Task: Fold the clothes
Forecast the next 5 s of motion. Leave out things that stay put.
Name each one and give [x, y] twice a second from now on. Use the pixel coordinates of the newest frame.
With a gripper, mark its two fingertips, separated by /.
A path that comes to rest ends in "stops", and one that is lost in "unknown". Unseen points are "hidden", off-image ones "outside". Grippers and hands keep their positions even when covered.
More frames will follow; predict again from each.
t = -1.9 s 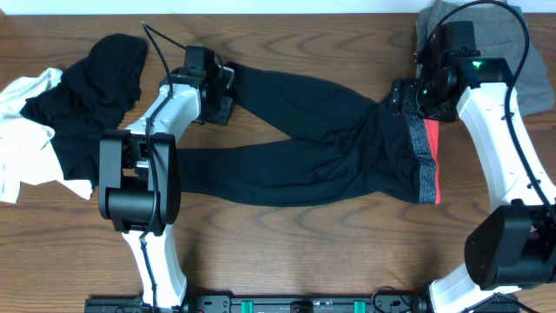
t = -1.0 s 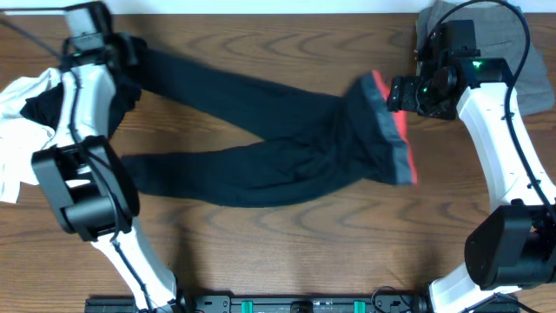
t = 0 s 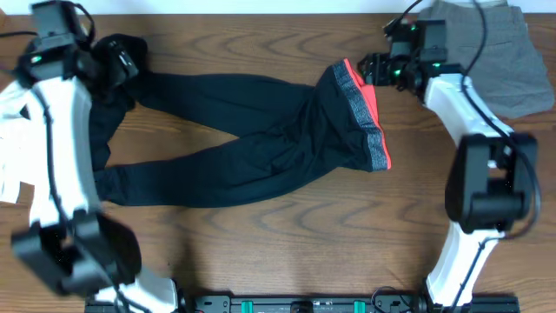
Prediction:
robot's left gripper: [85, 86]/[126, 64] [98, 98]/[137, 74] [99, 98]/[138, 74] [99, 98]/[138, 74] [99, 98]/[138, 74] [99, 98]/[138, 74] [104, 102]/[142, 79] stops
robot's right gripper: [356, 67]/[379, 66] [332, 77]/[336, 76] [375, 85]/[375, 85] [371, 115]/[399, 120] [374, 64]/[399, 68] [364, 75]/[381, 76] [369, 74]/[369, 74] [372, 49]/[372, 49] [381, 43]/[399, 46] [368, 77]/[378, 80] [365, 79]/[365, 79]

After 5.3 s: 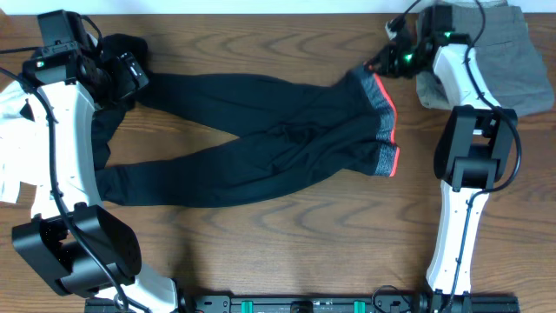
black leggings with red waistband: [270, 134] [290, 112] [290, 112] [290, 112] [290, 112] [290, 112] [293, 113] [294, 113] [294, 113] [296, 121] [299, 128]
robot's left gripper: [104, 101]/[142, 78] [104, 101]/[142, 78] [105, 104]/[143, 82] [108, 127]/[148, 105] [132, 153]/[170, 133] [141, 155]/[178, 137] [141, 155]/[178, 137] [164, 181]/[174, 175] [174, 183]/[175, 183] [139, 177]/[140, 177] [130, 178]/[130, 177]
robot's right gripper: [369, 62]/[369, 62] [401, 37]/[416, 40] [394, 57]/[429, 67] [387, 88]/[418, 95] [385, 125]/[414, 131] [386, 149]/[404, 153] [396, 149]/[413, 154] [404, 152]/[406, 152] [405, 152]/[406, 152] [413, 163]/[414, 163] [415, 180]/[417, 181]

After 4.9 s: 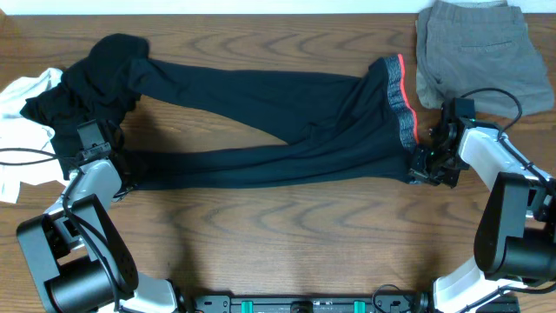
robot's left gripper: [129, 178]/[130, 177] [134, 190]/[151, 174] [113, 173]/[138, 152] [133, 171]/[159, 153] [138, 169]/[164, 152] [135, 162]/[162, 146] [122, 155]/[151, 137] [126, 206]/[152, 181] [141, 232]/[147, 201] [146, 221]/[137, 192] [126, 212]/[124, 179]
robot's right gripper: [417, 179]/[418, 180] [416, 134]/[437, 142] [417, 95]/[436, 99] [389, 71]/[389, 71] [391, 82]/[392, 82] [410, 83]/[411, 83] [406, 58]/[446, 65] [415, 127]/[453, 157] [418, 141]/[433, 175] [398, 119]/[420, 152] [389, 128]/[415, 153]

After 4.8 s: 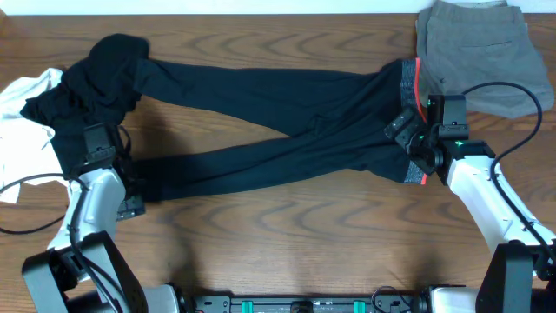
black leggings with red waistband: [302, 126] [302, 126] [302, 126] [302, 126] [302, 126] [302, 126] [300, 137] [298, 147] [295, 157] [304, 152] [311, 151]
robot's left gripper: [129, 209]/[123, 176] [123, 203]/[124, 173] [126, 191]/[126, 190] [126, 191]/[126, 190] [126, 191]/[126, 190] [127, 191]/[127, 190] [110, 169]/[110, 168] [90, 178]/[91, 177] [87, 181]/[88, 180] [111, 133]/[112, 132] [138, 93]/[138, 92]
robot's right gripper: [390, 125]/[416, 151] [388, 131]/[414, 154] [387, 134]/[412, 154] [405, 157]/[422, 181] [410, 165]/[422, 186] [414, 179]/[414, 179] [456, 142]/[456, 142] [459, 159]/[459, 159] [477, 171]/[477, 171] [464, 160]/[464, 160] [446, 156]/[446, 156]

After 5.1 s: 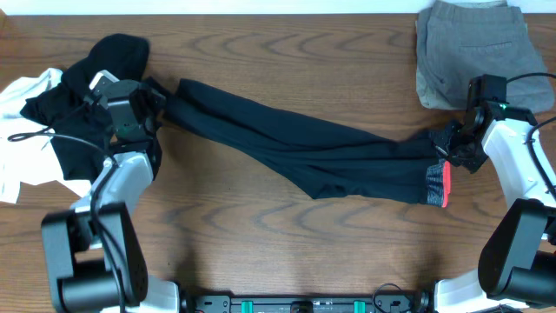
black leggings with red waistband: [313, 151] [313, 148] [313, 146] [313, 147] [313, 147] [311, 145] [305, 136] [304, 133] [306, 134] [306, 134] [301, 132]
robot's left gripper: [139, 88]/[139, 88] [149, 71]/[150, 71] [152, 92]/[177, 67] [133, 100]/[166, 77] [129, 128]/[167, 104] [130, 132]/[168, 109] [129, 127]/[167, 103] [151, 104]/[186, 88] [155, 106]/[187, 93] [168, 107]/[189, 100] [174, 106]/[175, 106]
robot's right gripper: [446, 155]/[446, 155] [447, 150]/[447, 150] [442, 142]/[456, 154] [439, 132]/[466, 149] [433, 158]/[433, 158] [418, 164]/[418, 164] [407, 129]/[407, 129] [391, 113]/[416, 126] [398, 94]/[432, 108] [399, 98]/[432, 111] [399, 100]/[432, 113]

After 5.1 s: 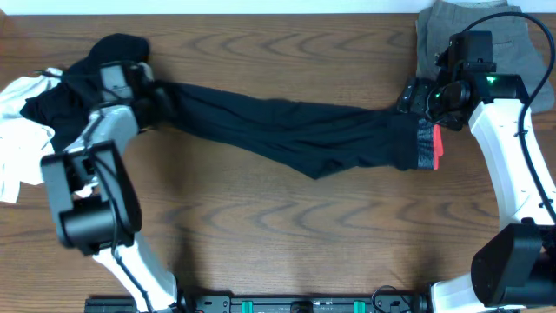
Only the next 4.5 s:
black leggings with red waistband: [300, 131] [276, 129] [295, 132] [302, 133] [308, 133] stops
robot's left gripper: [163, 103]/[164, 103] [138, 84]/[139, 84] [203, 94]/[204, 94] [251, 114]/[252, 114] [285, 125]/[286, 125] [280, 125]/[315, 140] [214, 108]/[250, 102] [202, 110]/[240, 103] stops
robot's right gripper: [398, 100]/[433, 113] [398, 100]/[434, 113] [397, 99]/[434, 111] [397, 96]/[435, 109] [397, 97]/[435, 109] [398, 99]/[437, 111] [394, 110]/[431, 118] [391, 121]/[415, 127] [386, 129]/[403, 135] [393, 128]/[414, 134]

